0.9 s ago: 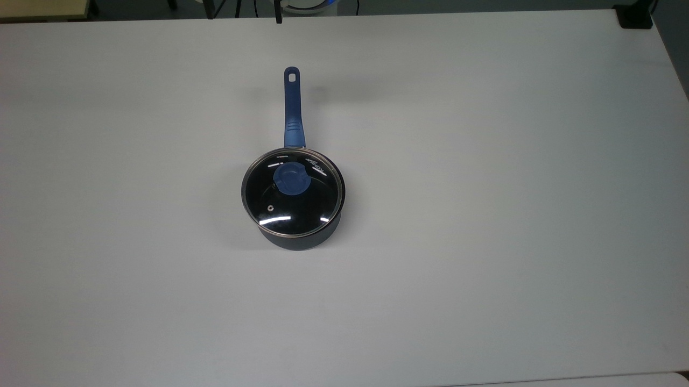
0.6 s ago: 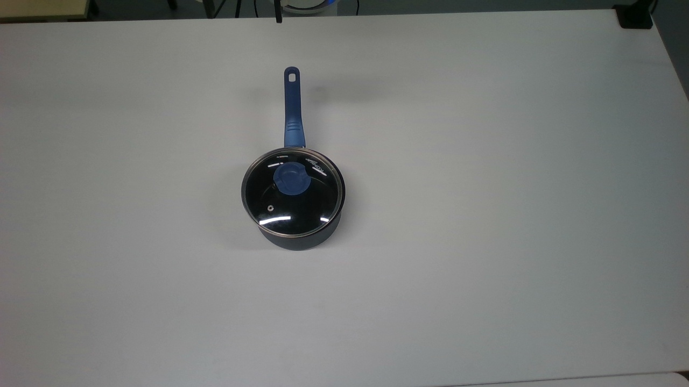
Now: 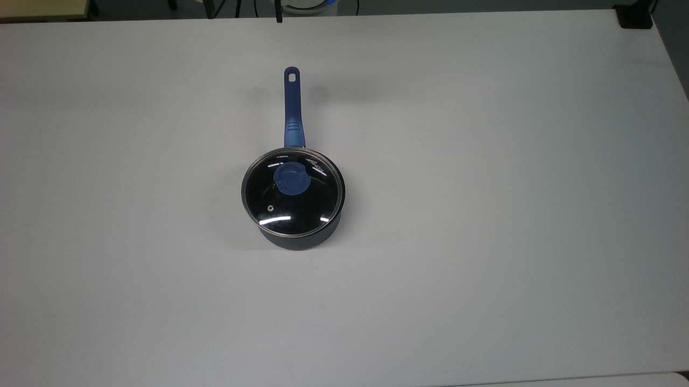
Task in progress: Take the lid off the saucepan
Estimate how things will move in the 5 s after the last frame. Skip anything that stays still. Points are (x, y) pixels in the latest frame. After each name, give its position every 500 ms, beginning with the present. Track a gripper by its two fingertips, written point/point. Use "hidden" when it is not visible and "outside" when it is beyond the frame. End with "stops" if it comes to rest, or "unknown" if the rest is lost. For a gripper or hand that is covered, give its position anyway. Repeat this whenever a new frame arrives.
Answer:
glass lid with blue knob: (293, 190) (293, 190) (293, 190) (293, 190) (293, 192) (293, 195) (278, 167) (204, 104) (182, 102) (197, 115) (196, 117)
gripper: (215, 15)/(277, 19) (214, 26)/(276, 25) (218, 91)/(279, 93) (261, 143)/(309, 163) (279, 158)/(307, 192) (283, 181)/(302, 207) (277, 170)/(292, 185) (192, 85)/(215, 94) (162, 101)/(183, 106) (183, 112)/(206, 116) (171, 99)/(214, 109)

